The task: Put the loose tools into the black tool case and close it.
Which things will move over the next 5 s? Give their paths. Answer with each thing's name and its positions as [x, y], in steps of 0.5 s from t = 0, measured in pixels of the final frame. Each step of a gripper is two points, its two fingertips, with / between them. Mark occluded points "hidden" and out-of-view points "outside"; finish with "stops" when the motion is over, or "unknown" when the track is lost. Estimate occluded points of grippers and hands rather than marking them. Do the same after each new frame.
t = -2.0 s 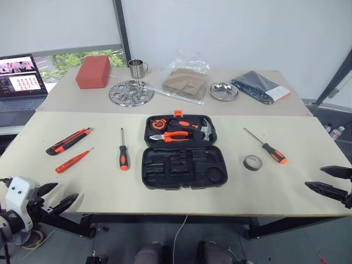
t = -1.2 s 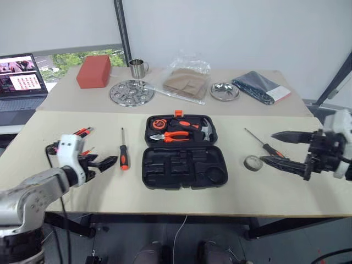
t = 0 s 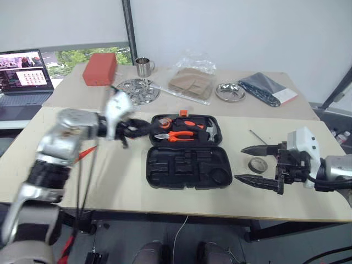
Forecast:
black and orange screwdriver: [147, 128] [176, 150] [176, 150] [174, 150] [171, 150] [167, 151] stops
black and orange screwdriver: [269, 148] [269, 148] [269, 148] [268, 148] [267, 147] [266, 146] [244, 142] [194, 151] [189, 154] stops
left gripper: [151, 125]/[150, 130] [166, 147]/[164, 152] [172, 146]/[170, 151] [175, 143]/[172, 154] [171, 145]/[168, 162] [167, 146]/[164, 170] [146, 148]/[147, 172] [141, 148]/[142, 172] [141, 146]/[143, 169] [142, 144]/[144, 167] [142, 143]/[144, 166]
right gripper: [241, 151]/[234, 176] [244, 153]/[234, 178] [245, 152]/[235, 177] [255, 149]/[243, 170] [265, 146]/[252, 162] [275, 143]/[261, 153] [251, 142]/[245, 147] [204, 147]/[202, 156] [195, 145]/[196, 167] [196, 148]/[195, 158] [192, 150]/[191, 157]

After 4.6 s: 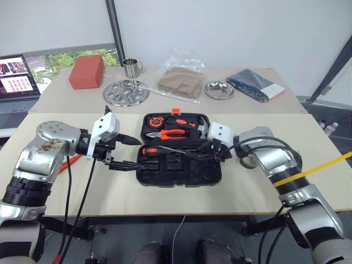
black and orange screwdriver: [189, 154] [187, 156] [185, 158] [183, 159] [181, 160] [184, 160] stops
orange voltage tester pen: [73, 161] [73, 161] [73, 161] [73, 161] [73, 161] [73, 161] [84, 158] [103, 152] [134, 154] [160, 162] [164, 162]
left gripper: [142, 144]/[144, 167] [142, 142]/[144, 166] [141, 141]/[144, 164] [141, 141]/[144, 163] [128, 145]/[135, 165] [79, 150]/[93, 168] [69, 150]/[82, 163] [98, 146]/[105, 155] [136, 149]/[137, 157] [163, 158]/[161, 166] [168, 153]/[165, 165]
right gripper: [197, 149]/[196, 158] [191, 150]/[190, 157] [185, 150]/[183, 156] [182, 153]/[180, 157] [180, 143]/[177, 150] [185, 141]/[181, 158] [195, 148]/[191, 172] [205, 155]/[200, 180] [211, 159]/[206, 186] [210, 158]/[202, 182] [211, 157]/[202, 181]

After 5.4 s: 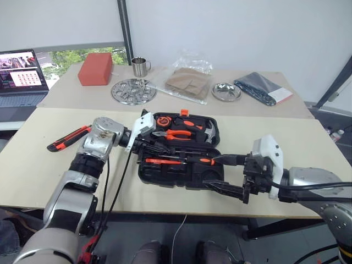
orange voltage tester pen: [164, 162] [162, 163] [157, 163] [162, 163] [160, 163] [158, 163] [158, 163] [162, 162] [159, 163] [163, 163] [163, 163]
orange and black utility knife: [69, 141] [69, 141] [69, 141] [67, 141] [70, 144] [81, 151] [99, 166] [101, 171] [97, 171] [138, 140] [173, 172]
left gripper: [169, 148]/[168, 152] [166, 160]/[164, 163] [117, 142]/[123, 150] [52, 155]/[69, 162] [63, 146]/[74, 149] [77, 150]/[85, 156] [95, 161]/[103, 169] [94, 157]/[107, 169] [92, 168]/[102, 176] [133, 136]/[133, 149] [169, 164]/[168, 176]
right gripper: [212, 159]/[202, 182] [213, 159]/[202, 181] [204, 146]/[195, 167] [192, 148]/[187, 171] [195, 150]/[189, 173] [201, 151]/[194, 175] [201, 155]/[196, 179] [200, 155]/[194, 178] [199, 155]/[192, 177] [203, 162]/[197, 188] [215, 164]/[205, 189]

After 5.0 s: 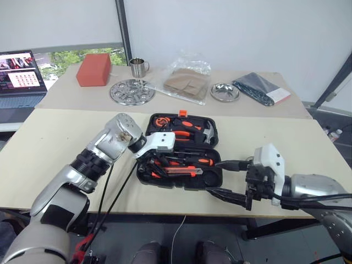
roll of tape: [253, 163] [253, 163] [253, 163] [254, 164] [250, 167] [236, 169] [221, 172] [210, 167] [210, 169] [209, 170] [210, 179]
left gripper: [169, 164]/[168, 176] [169, 162]/[162, 184] [171, 167]/[169, 175] [174, 162]/[173, 169] [177, 145]/[176, 157] [177, 149]/[175, 166] [177, 153]/[174, 175] [174, 152]/[170, 175] [161, 150]/[160, 173] [167, 151]/[166, 174] [168, 152]/[166, 175]
right gripper: [215, 164]/[205, 189] [217, 162]/[206, 185] [217, 164]/[207, 186] [240, 165]/[226, 183] [262, 166]/[247, 179] [238, 172]/[229, 181] [213, 177]/[210, 183] [209, 176]/[205, 189] [216, 170]/[212, 179] [206, 175]/[205, 179] [209, 183]/[207, 187]

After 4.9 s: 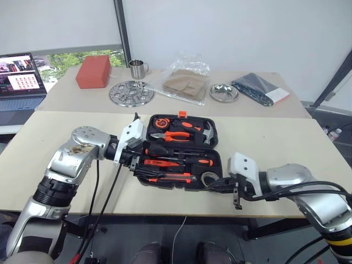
black and orange screwdriver: [169, 152] [169, 152] [169, 152] [167, 157] [164, 172] [165, 175] [166, 168] [166, 160] [168, 155] [165, 159] hidden
black and orange screwdriver: [186, 160] [186, 160] [186, 160] [186, 165] [187, 181] [188, 184] [188, 177] [188, 168] [189, 163] [184, 168] hidden
orange voltage tester pen: [163, 163] [163, 163] [163, 163] [160, 169] [159, 185] [159, 188] [160, 182] [161, 173] [163, 167] [158, 170] hidden
orange and black utility knife: [173, 177] [173, 177] [173, 177] [170, 183] [169, 202] [170, 205] [171, 197] [171, 188] [173, 181] [167, 186] hidden
roll of tape: [210, 179] [210, 179] [210, 179] [210, 185] [212, 203] [214, 206] [213, 198] [212, 188] [212, 182] [206, 188] hidden
black tool case: [181, 153] [181, 153] [181, 153] [179, 158] [178, 173] [179, 176] [180, 167] [180, 155] [182, 147] [178, 161] [181, 173]
left gripper: [168, 152]/[166, 175] [168, 152]/[166, 175] [130, 155]/[132, 164] [131, 164]/[132, 169] [132, 181]/[131, 186] [139, 155]/[138, 159] [143, 143]/[142, 146] [146, 136]/[145, 139] [146, 130]/[146, 134] [120, 141]/[130, 147] [104, 136]/[119, 146]
right gripper: [210, 184]/[207, 188] [208, 177]/[207, 186] [227, 162]/[224, 167] [224, 170]/[223, 173] [225, 185]/[224, 188] [227, 158]/[216, 164] [224, 143]/[217, 149] [220, 132]/[221, 138] [222, 128]/[222, 132] [228, 154]/[221, 164] [233, 201]/[230, 221]

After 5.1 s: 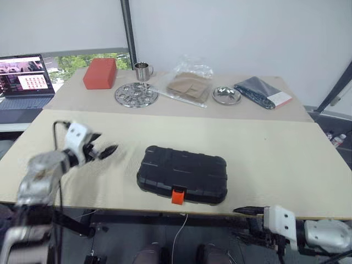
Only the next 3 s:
black tool case: [182, 175] [184, 168] [191, 166] [190, 167] [190, 167] [186, 164] [182, 162]
left gripper: [102, 134]/[118, 145] [154, 145]/[154, 148] [169, 145]/[170, 147] [189, 159]/[188, 162] [189, 158]/[188, 161] stops
right gripper: [233, 211]/[232, 233] [209, 187]/[208, 190] [232, 166]/[230, 168] [218, 174]/[217, 177] [217, 186]/[215, 189] [211, 177]/[210, 179] [209, 167]/[207, 169]

